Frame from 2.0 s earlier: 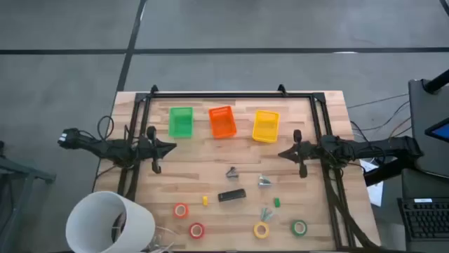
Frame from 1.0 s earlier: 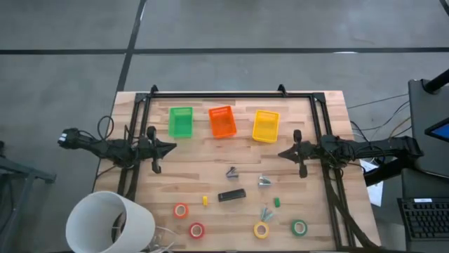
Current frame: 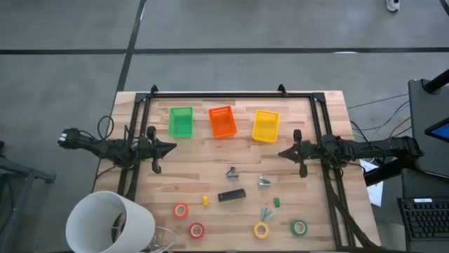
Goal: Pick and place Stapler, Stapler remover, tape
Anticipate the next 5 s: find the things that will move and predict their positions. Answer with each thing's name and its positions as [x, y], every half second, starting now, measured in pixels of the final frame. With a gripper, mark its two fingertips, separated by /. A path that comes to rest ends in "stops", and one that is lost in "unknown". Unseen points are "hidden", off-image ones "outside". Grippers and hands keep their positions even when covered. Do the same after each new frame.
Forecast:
silver staple remover: [265, 181] [265, 181] [265, 181] [265, 181] [264, 181] [264, 181] [263, 178] [262, 157] [267, 128] [266, 124] [266, 123]
robot's right gripper: [278, 155]/[278, 155] [278, 157]/[278, 157] [270, 172]/[270, 165] [263, 176]/[264, 169] [264, 178]/[264, 172] [262, 177]/[263, 173] [262, 175]/[262, 175] [262, 152]/[262, 152] [269, 125]/[269, 125] [267, 120]/[267, 120] [267, 119]/[267, 119]

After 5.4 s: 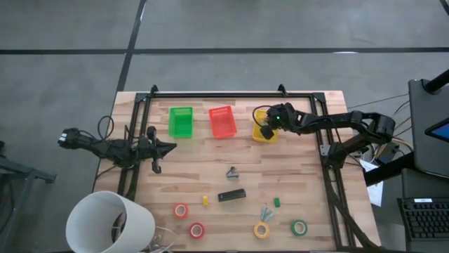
pale blue staple remover: [267, 214] [267, 214] [267, 214] [267, 214] [267, 214] [267, 214] [267, 214] [267, 214] [267, 214] [264, 211] [262, 204]
robot's right gripper: [267, 119]/[268, 118] [258, 131]/[261, 126] [260, 177]/[258, 171] [265, 191]/[262, 186] [267, 199]/[262, 189] [264, 207]/[259, 198] [263, 214]/[259, 207] [263, 214]/[260, 207] [264, 212]/[261, 208] [262, 210]/[262, 210] [261, 202]/[261, 202]

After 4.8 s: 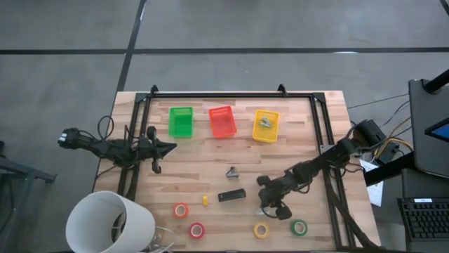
pale blue staple remover: [263, 210] [261, 194] [257, 175] [253, 155] [260, 135] [265, 123] [266, 123] [266, 125] stops
robot's right gripper: [261, 208]/[261, 208] [260, 191]/[260, 191] [256, 168]/[256, 168] [255, 152]/[255, 152] [263, 130]/[263, 130] [272, 120]/[272, 120] [271, 121]/[271, 121] [271, 124]/[271, 124] [269, 125]/[269, 125] [265, 127]/[267, 125] [261, 127]/[264, 122]

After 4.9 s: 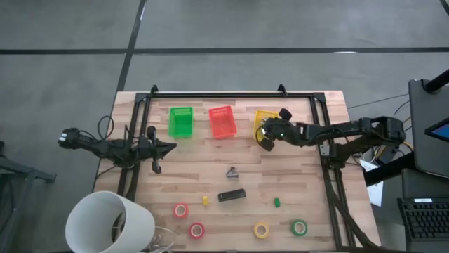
gray staple remover: [232, 173] [232, 173] [232, 173] [232, 173] [232, 173] [232, 173] [232, 173] [232, 173] [231, 172] [232, 168] [237, 161]
robot's right gripper: [262, 127]/[265, 122] [256, 136]/[257, 132] [247, 162]/[246, 156] [236, 170]/[236, 163] [233, 171]/[232, 166] [232, 171]/[231, 166] [231, 168]/[231, 164] [231, 169]/[230, 165] [231, 168]/[231, 167] [232, 163]/[232, 163] [237, 160]/[237, 160]

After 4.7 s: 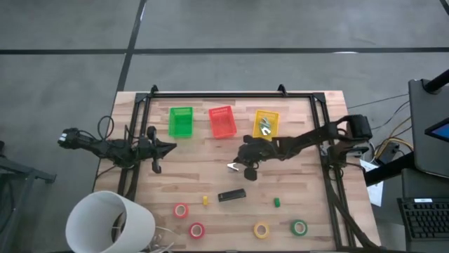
gray staple remover: [233, 166] [240, 157] [249, 147] [264, 131] [266, 129] [267, 129] [267, 133] stops
robot's right gripper: [234, 161]/[234, 161] [239, 157]/[239, 157] [249, 144]/[249, 144] [266, 130]/[266, 130] [269, 127]/[269, 127] [270, 127]/[270, 127] [268, 130]/[269, 130] [263, 134]/[266, 131] [268, 176]/[268, 171] [285, 210]/[284, 204] [300, 218]/[300, 212]

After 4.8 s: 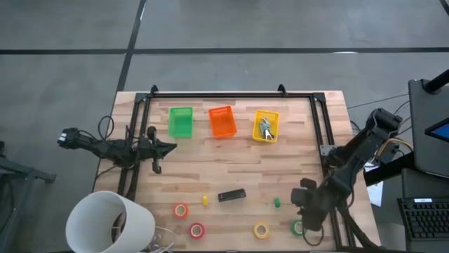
green tape roll: [299, 228] [298, 226] [297, 224] [296, 221] [292, 210] [281, 194] [271, 179] [263, 171] [260, 174] [257, 176] [255, 173]
robot's left gripper: [177, 146]/[177, 147] [177, 146]/[177, 147] [177, 146]/[177, 147] [177, 146]/[177, 147] [177, 146]/[177, 147] [172, 140]/[172, 140] [179, 160]/[178, 160] [211, 160]/[211, 161] [241, 176]/[239, 185] [245, 174]/[244, 184] [252, 172]/[251, 182]
robot's right gripper: [299, 214]/[299, 207] [302, 224]/[302, 219] [302, 223]/[303, 217] [294, 214]/[294, 212] [292, 204]/[292, 202] [281, 187]/[281, 185] [271, 173]/[272, 172] [264, 166]/[264, 165] [261, 170]/[261, 168] [258, 170]/[259, 168] [256, 167]/[256, 165]

